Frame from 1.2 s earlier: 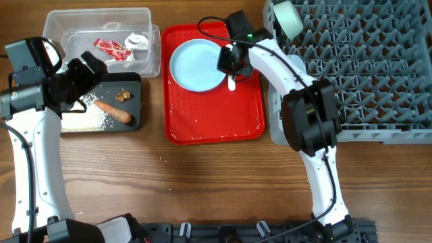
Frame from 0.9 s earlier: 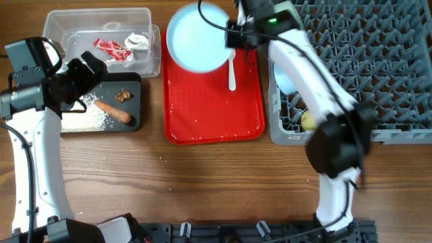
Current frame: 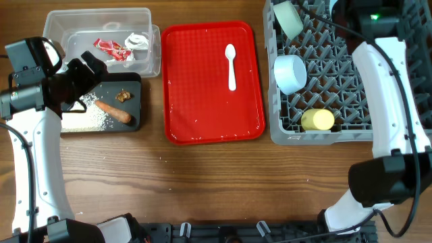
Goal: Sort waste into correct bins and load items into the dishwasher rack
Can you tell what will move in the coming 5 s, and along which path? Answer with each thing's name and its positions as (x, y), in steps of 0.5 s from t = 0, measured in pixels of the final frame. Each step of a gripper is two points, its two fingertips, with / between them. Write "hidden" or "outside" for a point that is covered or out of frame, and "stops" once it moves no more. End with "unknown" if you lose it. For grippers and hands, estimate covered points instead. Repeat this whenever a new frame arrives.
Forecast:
light blue plate: (348, 7) (329, 24) hidden (328, 27) stops
white plastic spoon: (231, 66) (231, 66) (231, 66) (231, 66) (231, 66) (231, 66) (232, 65) (254, 53) (325, 61) (333, 63) (325, 77)
robot's right gripper: outside (357, 3)/(361, 2) (302, 8)/outside (218, 50)/(234, 46) (227, 65)/(236, 64) (229, 64)/(231, 63) (231, 67)/(233, 67) (256, 44)/(258, 44) (324, 59)/(327, 60) (340, 60)/(342, 61) (345, 63)/(353, 85)

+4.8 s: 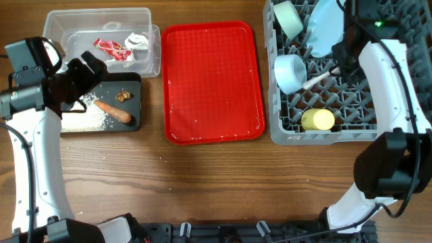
white plastic spoon: (327, 74) (321, 82) (316, 88) stops
robot's left gripper: (79, 88)/(105, 65) (79, 88)/(105, 65) (79, 88)/(105, 65) (79, 88)/(105, 65) (79, 88)/(105, 65) (79, 88)/(105, 65) (79, 88)/(105, 66) (85, 75)/(121, 67) (114, 121)/(148, 121) (120, 128)/(152, 129) (119, 128)/(152, 129)
robot's right gripper: (347, 66)/(352, 77) (357, 50)/(374, 84) (378, 57)/(411, 91) (349, 55)/(396, 61) (305, 122)/(341, 119) stops

